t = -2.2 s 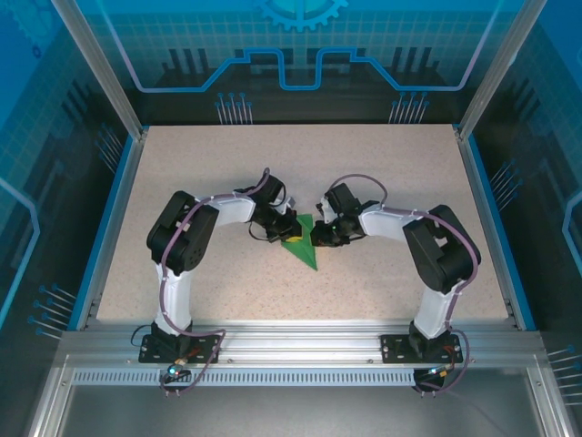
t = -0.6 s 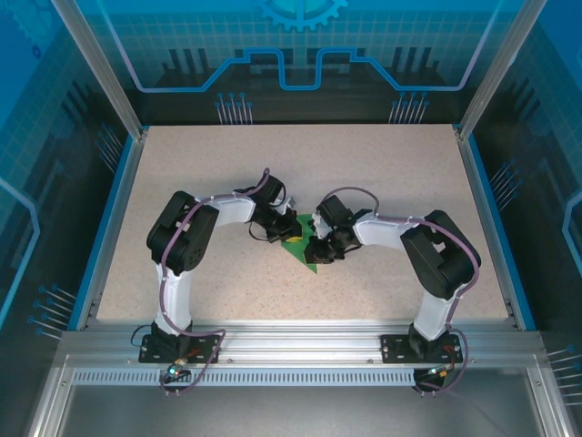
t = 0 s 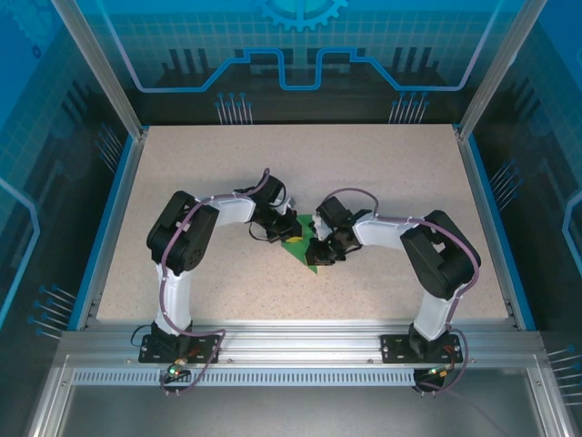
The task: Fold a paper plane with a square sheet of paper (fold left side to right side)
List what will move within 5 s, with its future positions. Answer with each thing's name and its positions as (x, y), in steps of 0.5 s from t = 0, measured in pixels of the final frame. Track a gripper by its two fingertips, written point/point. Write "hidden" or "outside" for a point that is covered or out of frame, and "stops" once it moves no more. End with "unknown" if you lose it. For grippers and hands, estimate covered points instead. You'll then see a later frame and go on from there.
robot's left gripper: (301, 239)/(301, 239) (301, 241)/(301, 241) (301, 241)/(301, 241) (300, 241)/(300, 241) (300, 240)/(300, 240) (299, 239)/(299, 239) (307, 245)/(307, 245) (306, 250)/(306, 250) (305, 249)/(305, 249) (299, 235)/(299, 235) (294, 226)/(294, 226)
robot's right gripper: (309, 264)/(311, 264) (313, 272)/(315, 272) (319, 280)/(320, 280) (314, 265)/(315, 265) (310, 258)/(310, 258) stops

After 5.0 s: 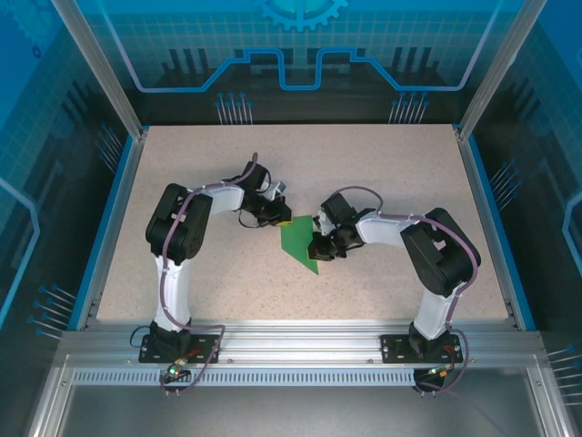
green folded paper: (299, 239) (299, 239) (299, 239) (299, 239) (299, 239) (300, 239) (302, 239) (302, 235) (298, 215) (292, 186) (297, 181)
robot's left gripper: (291, 221)/(291, 221) (279, 209)/(279, 209) (261, 199)/(270, 195) (271, 223)/(281, 217) (286, 233)/(293, 228) (291, 232)/(298, 228) (302, 225)/(307, 222) (305, 221)/(305, 221) (297, 194)/(297, 194) (288, 167)/(288, 167) (292, 164)/(292, 164)
robot's right gripper: (311, 259)/(311, 259) (311, 259)/(311, 259) (301, 247)/(314, 248) (305, 225)/(322, 226) (318, 225)/(337, 229) (330, 222)/(349, 228) (333, 225)/(353, 231) (334, 226)/(359, 233) (340, 221)/(360, 229) (321, 221)/(333, 228) (302, 208)/(309, 213)

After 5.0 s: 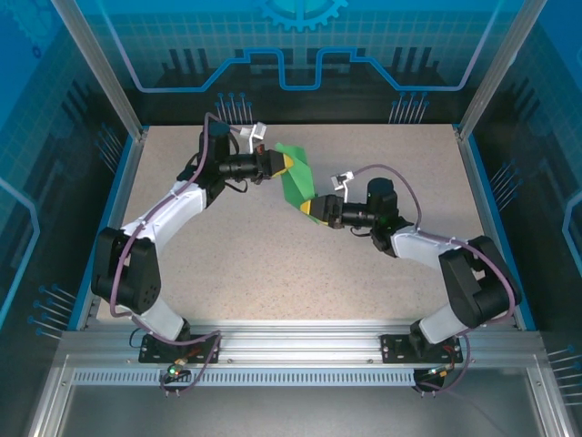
green folded paper: (297, 180) (298, 185) (296, 187) (301, 189) (323, 196) (344, 209) (335, 221) (327, 232) stops
robot's left gripper: (292, 164)/(292, 164) (293, 168)/(293, 168) (295, 170)/(295, 170) (292, 179)/(296, 175) (254, 173)/(271, 167) (217, 176)/(242, 166) (213, 180)/(239, 168) (213, 180)/(239, 169) (228, 189)/(253, 178) (265, 209)/(281, 200) (297, 220)/(312, 214)
robot's right gripper: (302, 208)/(308, 213) (301, 196)/(304, 198) (301, 196)/(303, 197) (304, 201)/(305, 202) (322, 204)/(325, 203) (341, 214)/(344, 212) (335, 229)/(337, 226) (325, 246)/(333, 234) (310, 238)/(330, 224) (332, 217)/(361, 215) (354, 214)/(382, 220)

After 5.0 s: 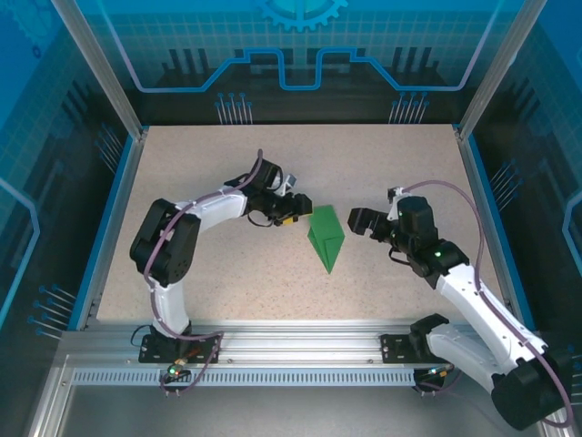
green folded paper: (326, 236) (326, 236) (324, 237) (310, 235) (311, 238) (313, 239) (314, 240) (315, 240) (316, 239) (313, 234) (311, 229)
robot's left gripper: (297, 219)/(311, 213) (308, 223)/(314, 220) (312, 219)/(312, 219) (298, 217)/(299, 217) (298, 221)/(298, 221) (300, 221)/(300, 221) (300, 222)/(300, 222) (291, 219)/(300, 218) (295, 231)/(308, 238) (308, 246)/(324, 256) (302, 244)/(317, 255)
robot's right gripper: (354, 214)/(382, 220) (355, 214)/(382, 220) (350, 216)/(377, 217) (335, 220)/(360, 221) (318, 221)/(333, 223) (315, 225)/(321, 226) (321, 223)/(324, 223) (327, 229)/(327, 229) (326, 217)/(327, 218) (322, 215)/(323, 216) (321, 216)/(322, 216)

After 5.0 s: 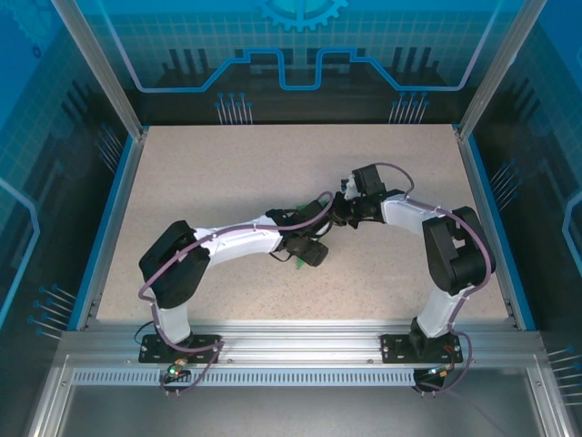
robot's left gripper: (302, 244)/(318, 256) (303, 247)/(313, 254) (306, 251)/(309, 253) (311, 252)/(312, 252) (319, 242)/(319, 242) (323, 244)/(323, 244) (318, 243)/(318, 243) (318, 241)/(318, 241) (317, 242)/(319, 242) (307, 236)/(313, 233) (310, 229)/(316, 225)
robot's right gripper: (322, 216)/(322, 217) (321, 218)/(322, 219) (321, 221)/(323, 222) (340, 206)/(355, 215) (349, 232)/(367, 240) (340, 231)/(354, 238) (328, 227)/(339, 233) (321, 223)/(331, 229) stops

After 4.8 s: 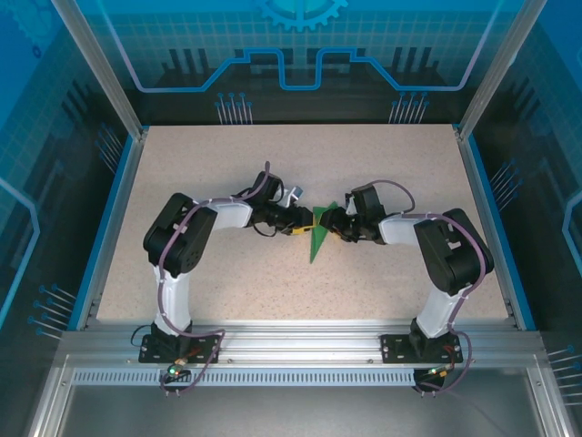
robot's left gripper: (308, 229)/(315, 225) (315, 227)/(316, 226) (315, 227)/(315, 227) (314, 228)/(314, 228) (314, 227)/(314, 227) (313, 227)/(313, 227) (313, 228)/(313, 228) (313, 228)/(313, 228) (310, 225)/(313, 225) (309, 219)/(312, 218) (322, 235)/(324, 235)
robot's right gripper: (321, 223)/(330, 230) (321, 224)/(330, 230) (321, 224)/(330, 230) (321, 224)/(330, 230) (332, 219)/(337, 222) (324, 208)/(326, 210) (320, 214)/(323, 215) (322, 218)/(325, 219) stops

